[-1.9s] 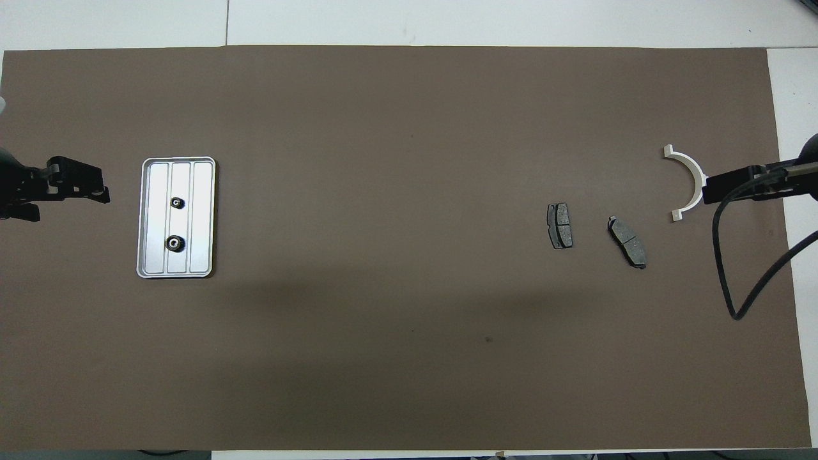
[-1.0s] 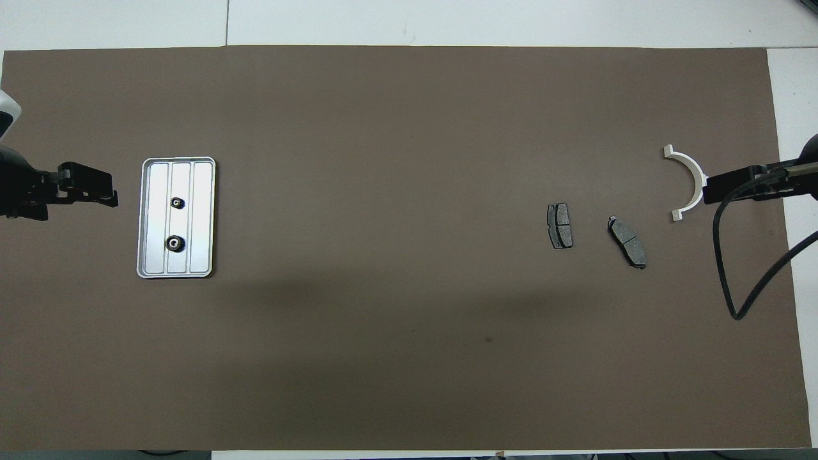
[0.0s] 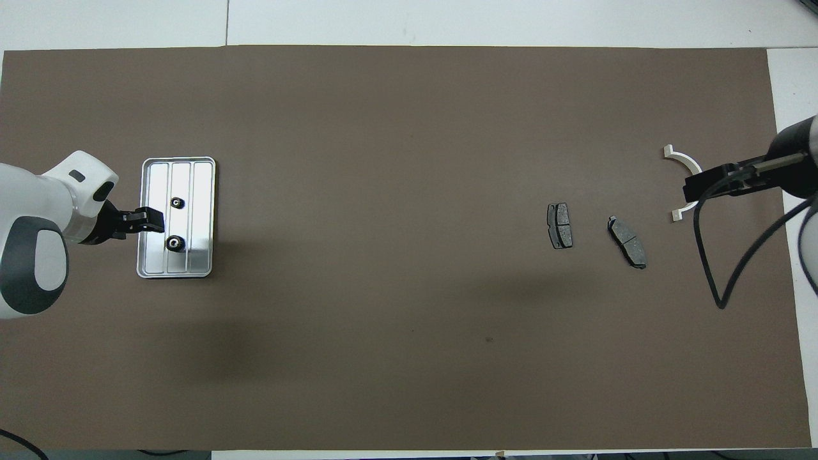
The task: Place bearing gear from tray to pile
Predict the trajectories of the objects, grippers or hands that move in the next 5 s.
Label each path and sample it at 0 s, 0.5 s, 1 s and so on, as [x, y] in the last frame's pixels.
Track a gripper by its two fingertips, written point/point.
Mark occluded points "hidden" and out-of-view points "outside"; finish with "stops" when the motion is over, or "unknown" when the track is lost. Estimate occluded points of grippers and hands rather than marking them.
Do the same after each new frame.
larger black bearing gear: [175, 243] [175, 243] [175, 243] [175, 243] [193, 229] [239, 195] hidden hidden [371, 222] stops
robot's left gripper: [159, 224]/[120, 231] [180, 232]/[147, 238] [186, 236]/[158, 241] [185, 236]/[163, 240] [186, 227]/[170, 231] [283, 182]/[269, 192] [376, 196]/[363, 207] [371, 204]/[359, 215] [375, 212]/[363, 222] [365, 195]/[331, 221] [244, 176]/[201, 197]
robot's right gripper: [767, 180]/[696, 192] [706, 145]/[638, 157] [707, 138]/[639, 150] [703, 139]/[636, 150] [694, 139]/[629, 150] [695, 139]/[631, 149] [673, 136]/[613, 144] [618, 137]/[560, 139] [590, 140]/[536, 136] [585, 139]/[531, 133] [508, 162]/[458, 148]

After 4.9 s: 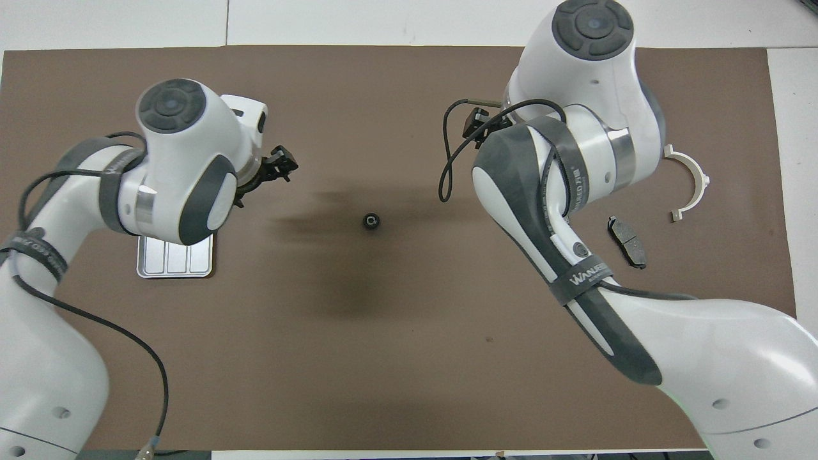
smaller black bearing gear: hidden [178, 202] [178, 202] [178, 202] [178, 202] [178, 202] [173, 198] [162, 186] [168, 184] [192, 180] hidden
robot's left gripper: [282, 176]/[240, 200] [184, 180]/[146, 193] [187, 190]/[160, 199] [186, 195]/[163, 203] [186, 195]/[164, 203] [183, 198]/[173, 202] [179, 198]/[168, 202] [160, 182]/[149, 187] [166, 182]/[155, 187] [188, 178]/[177, 184] [285, 173]/[276, 180]
robot's right gripper: [533, 153]/[482, 142] [461, 185]/[417, 164] [417, 209]/[377, 187] [395, 221]/[353, 207] [386, 222]/[345, 210] [387, 219]/[349, 208] [387, 221]/[349, 210] [380, 219]/[352, 211] [374, 217]/[356, 212] [422, 168]/[405, 164] [489, 128]/[472, 127]

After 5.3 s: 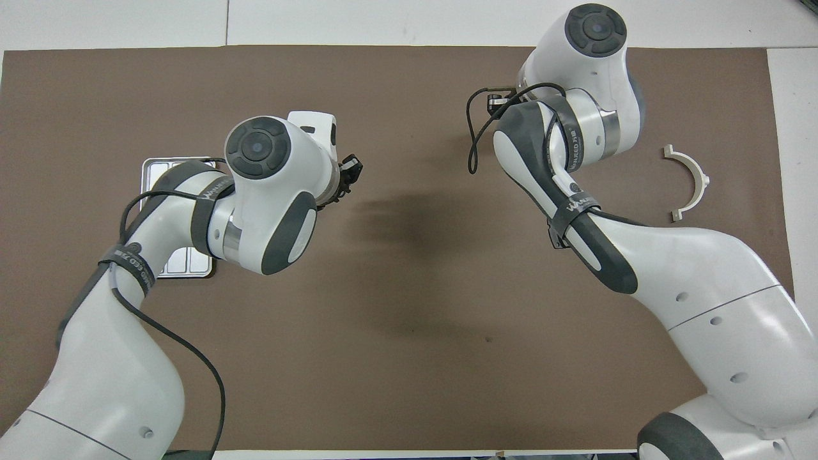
robot's left gripper: [347, 187]/[338, 195] [356, 196]/[348, 203] [361, 207]/[353, 214] [361, 214]/[352, 220] [361, 214]/[352, 220] [363, 210]/[343, 225] [289, 165]/[250, 198] [123, 189]/[66, 221] [78, 207]/[16, 235] [100, 195]/[41, 220] [101, 195]/[42, 220]
robot's right gripper: [523, 119]/[506, 118] [555, 137]/[538, 136] [590, 137]/[573, 138] [593, 136]/[576, 137] [592, 136]/[576, 137] [604, 136]/[568, 138] [586, 146]/[541, 145] [494, 163]/[447, 151] [411, 192]/[369, 171] [385, 213]/[346, 193] [379, 221]/[340, 201]

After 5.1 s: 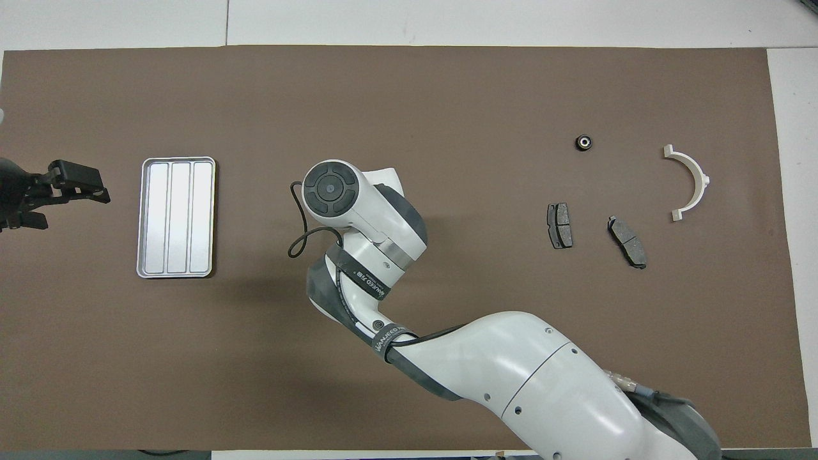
robot's right gripper: [379, 221]/[341, 201] [375, 220]/[347, 205] [364, 220]/[344, 210] [356, 218]/[346, 212] [387, 193]/[376, 188] [497, 133]/[485, 132] [591, 117]/[579, 119] [629, 135]/[617, 137] [628, 142]/[616, 144] [625, 142]/[613, 143] [633, 139]/[605, 143]

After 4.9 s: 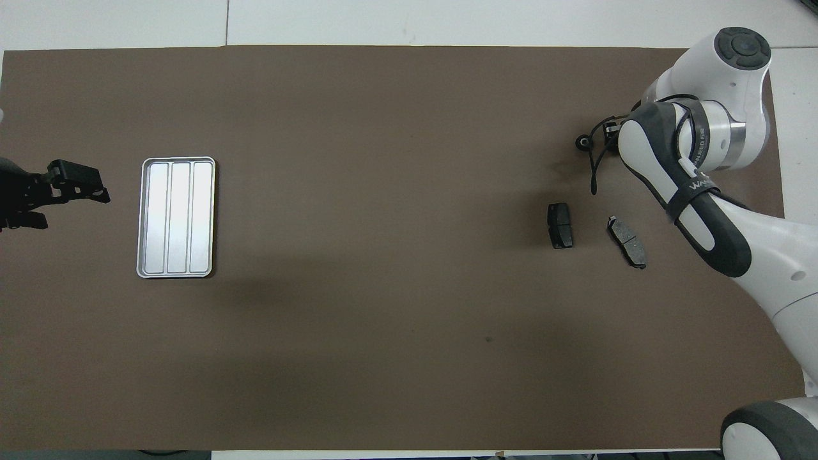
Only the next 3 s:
robot's right gripper: [628, 141]/[610, 143] [667, 125]/[618, 133] [775, 115]/[700, 124] [783, 154]/[708, 162] [761, 172]/[692, 178] [803, 183]/[727, 189] [794, 201]/[720, 207]

